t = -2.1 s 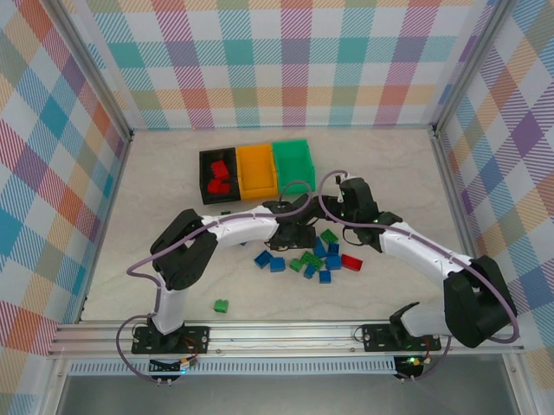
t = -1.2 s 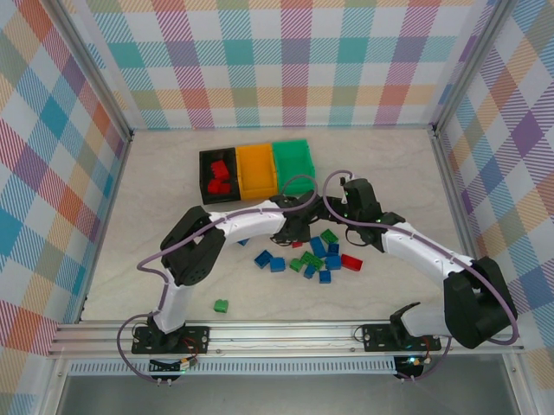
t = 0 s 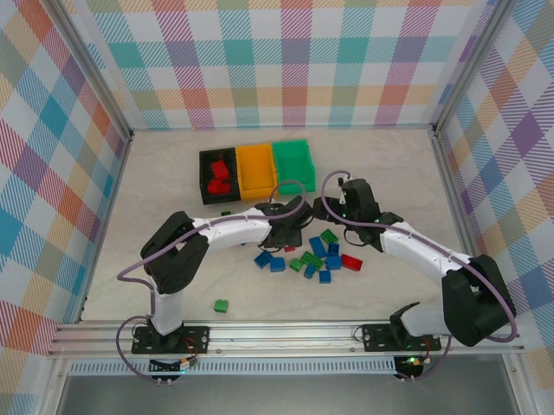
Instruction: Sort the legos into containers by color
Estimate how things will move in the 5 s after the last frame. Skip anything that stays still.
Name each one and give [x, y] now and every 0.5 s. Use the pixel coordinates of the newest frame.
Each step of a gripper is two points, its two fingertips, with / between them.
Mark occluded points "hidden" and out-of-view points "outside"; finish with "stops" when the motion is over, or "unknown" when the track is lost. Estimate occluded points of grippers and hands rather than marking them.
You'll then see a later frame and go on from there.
red lego brick: [289, 245] [286, 245] [277, 235] [241, 196] [223, 176] stops
robot's left gripper: [275, 240]/[293, 239] [281, 242]/[293, 242] [273, 231]/[281, 230] [232, 189]/[240, 187] [218, 154]/[235, 149] [210, 195]/[227, 188] [205, 214]/[222, 208] [209, 219]/[226, 215] [209, 220]/[226, 217] stops
robot's right gripper: [318, 204]/[338, 207] [318, 205]/[338, 207] [318, 204]/[338, 207] [317, 204]/[338, 207] [318, 204]/[338, 207] [318, 205]/[338, 208] [318, 209]/[338, 212] [338, 243]/[360, 250] [342, 262]/[363, 273] [342, 263]/[361, 272] [342, 251]/[362, 259]

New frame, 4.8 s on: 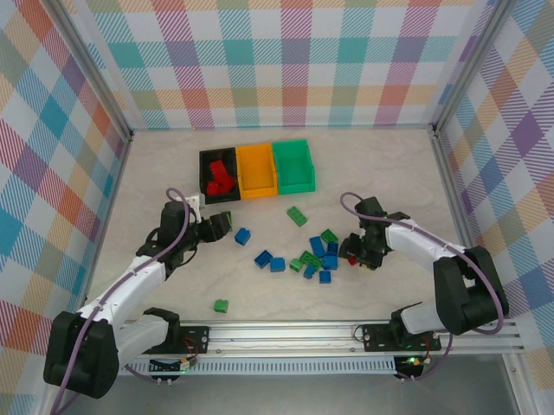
long red lego brick: [355, 259] [355, 255] [353, 254] [343, 236] [283, 202] [240, 180] [227, 176] [228, 180] stops
robot's left gripper: [210, 222]/[227, 220] [211, 223]/[227, 220] [211, 223]/[227, 220] [201, 225]/[219, 221] [191, 230]/[208, 223] [179, 232]/[195, 224] [181, 234]/[199, 224] [185, 229]/[202, 220] [191, 227]/[208, 219] [188, 225]/[206, 217] [193, 239]/[210, 229]
robot's right gripper: [344, 258]/[359, 264] [342, 248]/[366, 256] [348, 248]/[358, 251] [340, 230]/[347, 232] [281, 197]/[289, 198] [231, 167]/[238, 167] [216, 163]/[230, 163] [221, 176]/[240, 174] [262, 209]/[282, 205] [299, 223]/[320, 219] [299, 224]/[320, 219]

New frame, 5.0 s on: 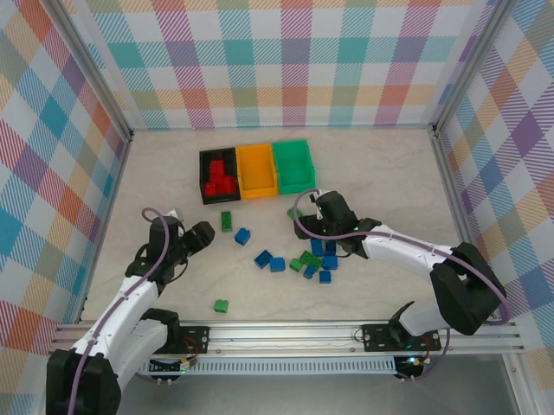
small blue lego brick: [242, 236] [242, 236] [242, 236] [242, 236] [242, 237] [244, 235] [259, 208] hidden [283, 160] stops
robot's left gripper: [193, 238]/[209, 229] [220, 244]/[239, 237] [232, 234]/[253, 231] [231, 231]/[252, 230] [234, 236]/[251, 236] [237, 235]/[249, 235] [250, 211]/[263, 210] [283, 163]/[296, 161] [270, 182]/[290, 179] [235, 215]/[256, 210] [215, 236]/[239, 230]
robot's right gripper: [299, 224]/[320, 220] [298, 225]/[320, 220] [304, 220]/[326, 217] [307, 217]/[329, 216] [307, 218]/[329, 217] [308, 217]/[330, 217] [309, 217]/[331, 216] [310, 217]/[332, 218] [310, 219]/[332, 219] [299, 223]/[318, 222] [293, 221]/[309, 219]

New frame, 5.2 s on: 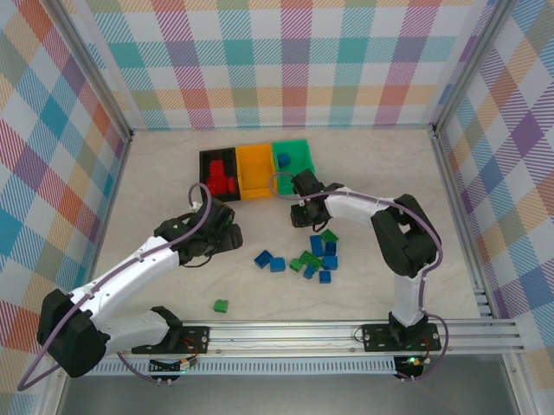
long green lego brick: hidden [273, 173] [264, 169] [259, 166] stops
robot's left gripper: [209, 243]/[234, 237] [199, 247]/[225, 241] [195, 250]/[221, 243] [193, 256]/[219, 248] [213, 244]/[237, 237] [214, 245]/[238, 239] [215, 247]/[238, 240] [212, 248]/[235, 241] [207, 252]/[230, 245] [205, 254]/[229, 246] [219, 247]/[242, 240]
robot's right gripper: [297, 221]/[306, 219] [288, 208]/[295, 207] [250, 158]/[263, 156] [286, 204]/[301, 201] [323, 245]/[340, 243] [323, 247]/[339, 246] [327, 245]/[336, 244] [311, 195]/[320, 195] [291, 150]/[304, 151] [302, 185]/[315, 186] [312, 228]/[325, 228]

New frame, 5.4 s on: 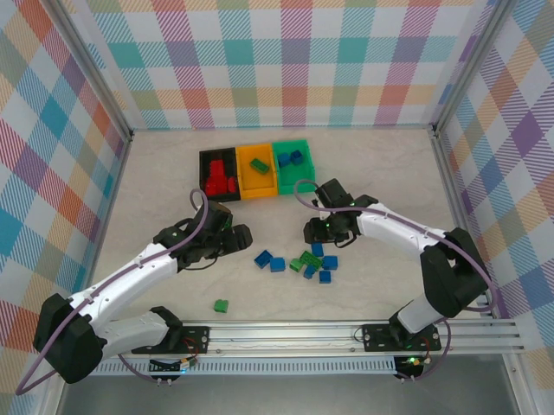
long blue lego brick: [317, 246] [317, 246] [316, 245] [311, 228] [301, 188] [294, 167] [293, 172] stops
robot's left gripper: [223, 245]/[246, 238] [225, 244]/[248, 237] [225, 244]/[248, 237] [225, 244]/[248, 237] [230, 244]/[252, 236] [241, 249]/[263, 243] [247, 255]/[270, 251] [257, 255]/[281, 253] [246, 256]/[268, 256] [246, 262]/[267, 267] [254, 255]/[272, 262]
robot's right gripper: [309, 238]/[322, 237] [312, 248]/[326, 246] [310, 249]/[319, 248] [304, 236]/[313, 235] [297, 194]/[305, 195] [286, 159]/[300, 160] [297, 184]/[311, 186] [309, 207]/[324, 209] [311, 209]/[326, 210] [312, 212]/[326, 213] [316, 211]/[330, 212]

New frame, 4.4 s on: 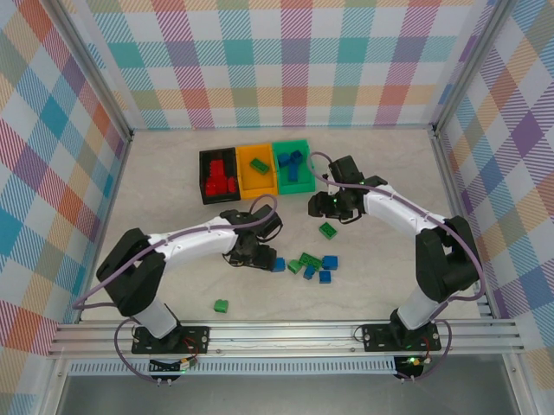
square blue lego brick: hidden [262, 260] [258, 261] hidden hidden hidden [297, 179] stops
robot's left gripper: [245, 261]/[267, 266] [253, 256]/[272, 262] [252, 260]/[263, 264] [255, 256]/[263, 258] [277, 218]/[285, 219] [288, 175]/[297, 174] [283, 174]/[301, 171] [267, 207]/[286, 203] [266, 239]/[285, 238] [272, 242]/[291, 241] [273, 241]/[292, 241]
robot's right gripper: [312, 212]/[326, 213] [315, 211]/[330, 212] [317, 212]/[332, 213] [317, 212]/[331, 213] [317, 213]/[332, 214] [324, 228]/[339, 228] [323, 235]/[338, 236] [319, 237]/[333, 239] [322, 244]/[336, 246] [326, 255]/[341, 256] [323, 258]/[338, 259]

